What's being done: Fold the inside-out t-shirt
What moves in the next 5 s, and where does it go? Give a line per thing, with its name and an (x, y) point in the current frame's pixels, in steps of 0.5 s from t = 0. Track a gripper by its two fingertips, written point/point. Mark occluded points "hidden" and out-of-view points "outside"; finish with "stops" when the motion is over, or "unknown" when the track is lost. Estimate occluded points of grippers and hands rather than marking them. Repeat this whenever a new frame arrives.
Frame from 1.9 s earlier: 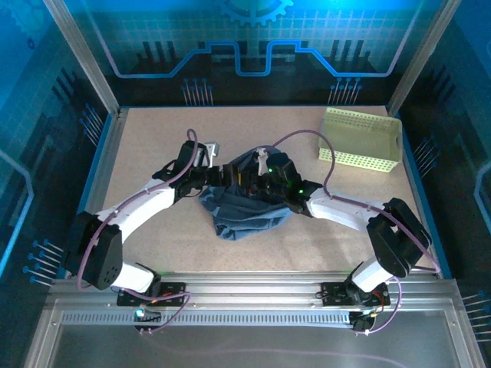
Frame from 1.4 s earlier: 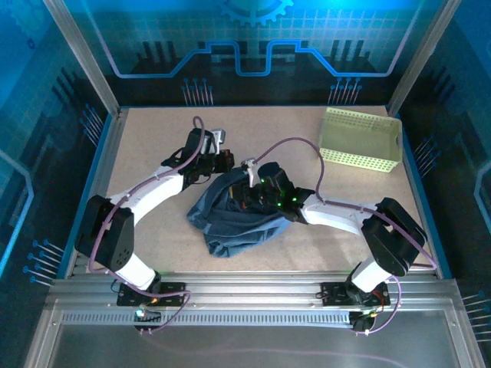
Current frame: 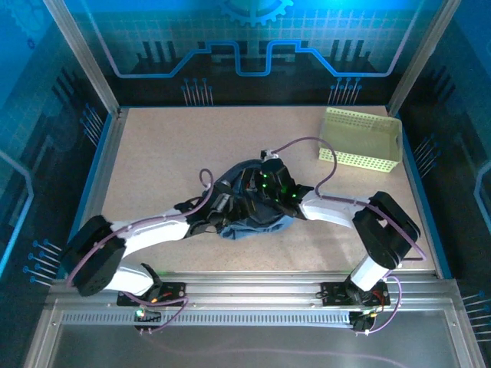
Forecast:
dark blue t-shirt: (250, 200) (251, 194) (259, 200) (268, 207) (263, 206) (258, 205) (259, 208) (250, 206) (266, 213) stops
robot's left gripper: (230, 214)/(249, 207) (217, 208)/(223, 207) (185, 197)/(194, 192) (239, 196)/(257, 197) (252, 196)/(254, 196) (238, 195)/(238, 195) (241, 198)/(242, 198) (224, 194)/(225, 194) (208, 194)/(224, 193) (238, 198)/(255, 204) (247, 195)/(250, 196)
robot's right gripper: (245, 172)/(246, 172) (258, 164)/(258, 164) (268, 167)/(269, 168) (267, 182)/(267, 182) (271, 183)/(271, 183) (280, 192)/(286, 192) (259, 198)/(277, 194) (266, 190)/(267, 190) (273, 202)/(274, 202) (270, 201)/(270, 201) (269, 202)/(270, 201)

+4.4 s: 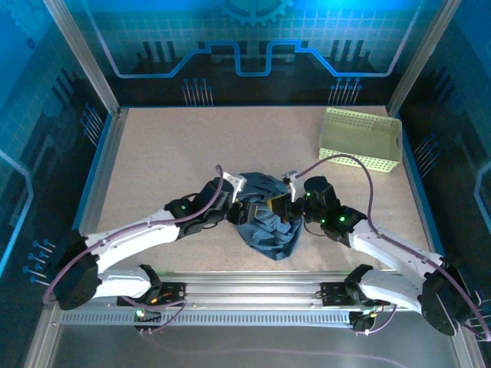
dark blue t-shirt: (267, 214) (265, 215) (257, 214) (249, 212) (246, 215) (244, 219) (255, 199) (261, 203) stops
robot's left gripper: (237, 201)/(253, 207) (245, 194)/(253, 197) (242, 186)/(243, 186) (221, 176)/(221, 176) (222, 183)/(223, 183) (219, 190)/(219, 190) (204, 190)/(204, 190) (211, 214)/(211, 214) (214, 213)/(214, 213) (215, 210)/(215, 210) (213, 200)/(213, 200)
robot's right gripper: (270, 201)/(271, 201) (269, 202)/(269, 202) (276, 197)/(276, 197) (275, 203)/(286, 197) (252, 184)/(266, 176) (249, 200)/(260, 192) (271, 176)/(272, 176) (278, 209)/(290, 206) (261, 209)/(272, 199) (267, 208)/(277, 199) (272, 198)/(273, 198)

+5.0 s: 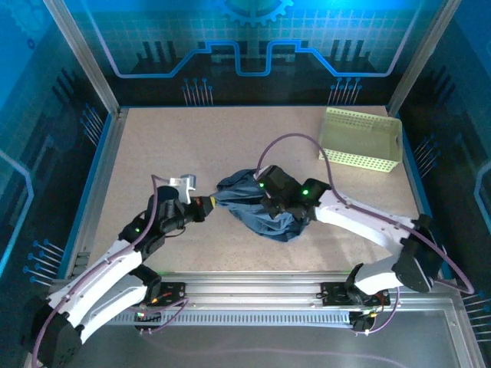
dark blue t-shirt: (261, 203) (217, 149) (226, 194) (236, 175) (242, 159) (242, 191) (241, 203) (239, 203) stops
robot's left gripper: (213, 199)/(213, 199) (178, 105)/(178, 105) (211, 126)/(211, 126) (212, 116)/(213, 116) (199, 150)/(199, 150) (204, 188)/(204, 188) (186, 180)/(205, 177) (214, 171)/(235, 175) (207, 195)/(223, 197) (205, 208)/(224, 206) (213, 203)/(227, 203)
robot's right gripper: (272, 198)/(273, 197) (293, 108)/(294, 108) (261, 133)/(262, 132) (278, 103)/(278, 103) (290, 118)/(291, 117) (241, 142)/(247, 139) (254, 182)/(269, 173) (267, 220)/(285, 213) (280, 213)/(296, 210) (282, 183)/(299, 180) (267, 207)/(282, 202)

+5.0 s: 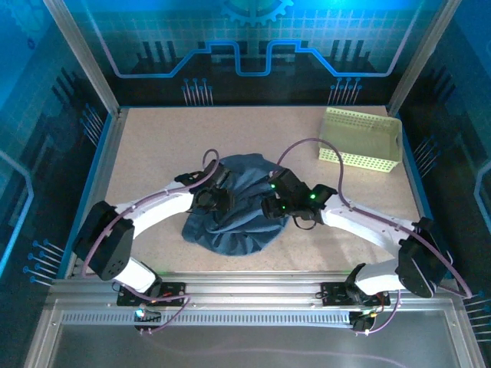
robot's left gripper: (213, 203)/(227, 203) (219, 203)/(225, 203) (222, 204)/(223, 204) (198, 172)/(198, 172) (202, 212)/(203, 212) (204, 210)/(204, 210) (204, 209)/(204, 209) (203, 208)/(203, 208) (199, 212)/(200, 211) (206, 200)/(222, 198) (253, 228)/(269, 232)
robot's right gripper: (267, 206)/(282, 202) (260, 207)/(274, 203) (259, 204)/(267, 201) (272, 177)/(273, 176) (286, 237)/(295, 233) (269, 219)/(278, 214) (268, 225)/(277, 221) (274, 209)/(275, 209) (289, 227)/(290, 227) (284, 222)/(297, 220) (283, 231)/(292, 230)

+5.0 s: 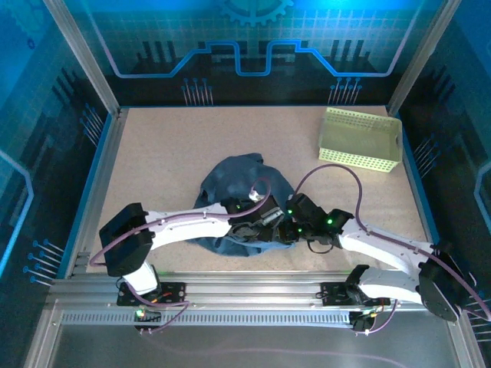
robot's left gripper: (253, 228)/(269, 232) (255, 230)/(262, 231) (259, 218)/(259, 218) (248, 214)/(248, 214) (240, 227)/(240, 227) (236, 228)/(236, 228) (220, 229)/(221, 229) (235, 217)/(249, 220) (239, 231)/(254, 234) (236, 242)/(241, 243) (233, 233)/(247, 236)
robot's right gripper: (283, 231)/(292, 230) (287, 229)/(288, 229) (287, 228)/(287, 228) (284, 221)/(290, 220) (275, 223)/(286, 221) (282, 215)/(283, 215) (293, 221)/(294, 220) (289, 229)/(302, 226) (275, 230)/(285, 226) (276, 224)/(277, 223) (267, 218)/(268, 218)

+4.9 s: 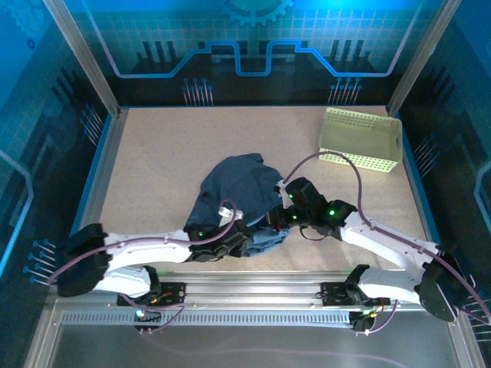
robot's left gripper: (232, 239)/(242, 241) (242, 226)/(254, 228) (251, 228)/(263, 231) (243, 224)/(252, 226) (252, 231)/(261, 235) (253, 227)/(264, 231) (260, 224)/(265, 225) (258, 219)/(258, 219) (245, 212)/(246, 212) stops
robot's right gripper: (270, 216)/(271, 216) (265, 215)/(266, 215) (265, 215)/(266, 215) (267, 213)/(267, 213) (267, 213)/(267, 213) (267, 213)/(267, 213) (267, 213)/(267, 213) (274, 206)/(274, 206) (264, 212)/(279, 201) (255, 232)/(270, 206) (250, 226)/(264, 200)

